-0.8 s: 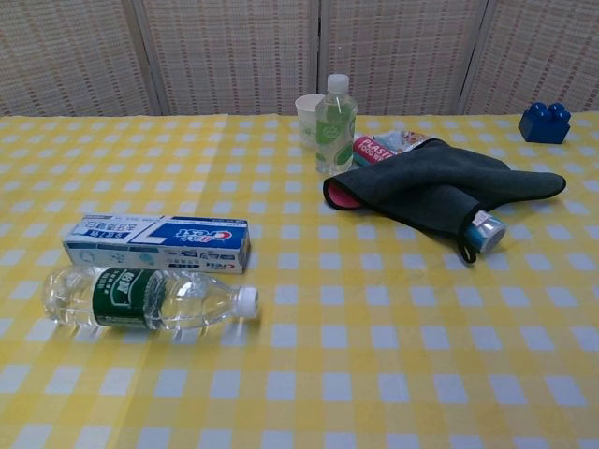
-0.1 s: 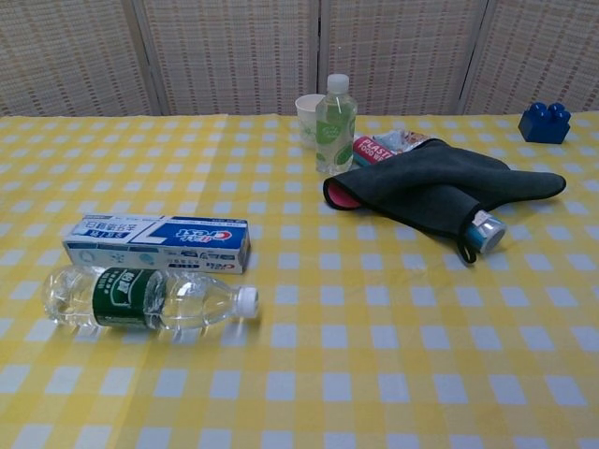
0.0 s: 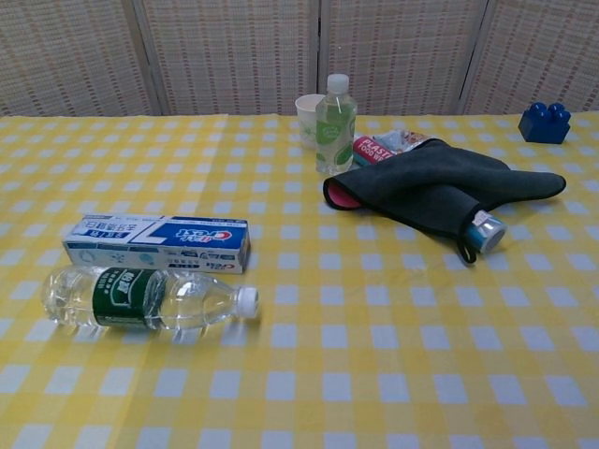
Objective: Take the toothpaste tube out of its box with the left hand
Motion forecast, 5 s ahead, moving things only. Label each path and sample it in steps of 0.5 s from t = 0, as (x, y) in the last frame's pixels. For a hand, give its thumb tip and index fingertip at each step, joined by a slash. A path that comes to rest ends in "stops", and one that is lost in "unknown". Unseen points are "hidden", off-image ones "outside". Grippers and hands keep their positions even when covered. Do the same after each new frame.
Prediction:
blue and white toothpaste box: (157, 243) (157, 243) (157, 243) (157, 243) (157, 243) (161, 236) (191, 200) (219, 128) (197, 75) (171, 54) (124, 73)
patterned toothpaste tube: hidden hidden hidden hidden hidden hidden hidden (190, 169) (176, 155) (197, 183) (210, 197)
five-fingered robot hand: outside (0, 164)/(33, 117) (84, 208)/(130, 160) (153, 246)/(207, 198) (178, 260)/(223, 218) (187, 252)/(219, 217) (206, 211)/(234, 170) (221, 130)/(237, 79) (191, 71)/(203, 16) (152, 49)/(168, 0) (107, 75)/(122, 28)

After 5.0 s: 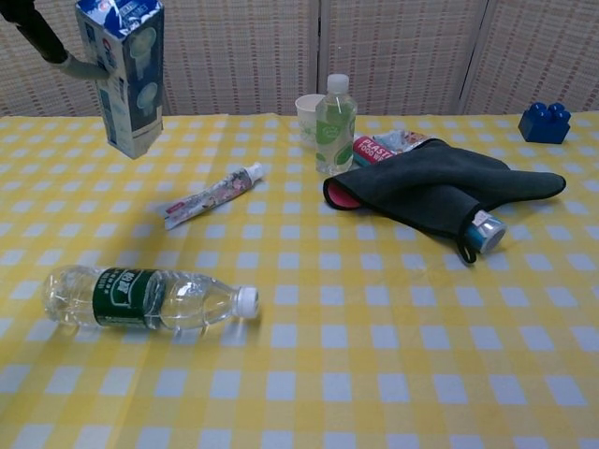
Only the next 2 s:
blue and white toothpaste box: (124, 73) (63, 131) (72, 197) (80, 250) (80, 250)
five-fingered robot hand: (107, 75)/(122, 28) (43, 138)/(84, 86) (47, 178)/(103, 119) (40, 200)/(102, 136) (0, 164)/(36, 98)

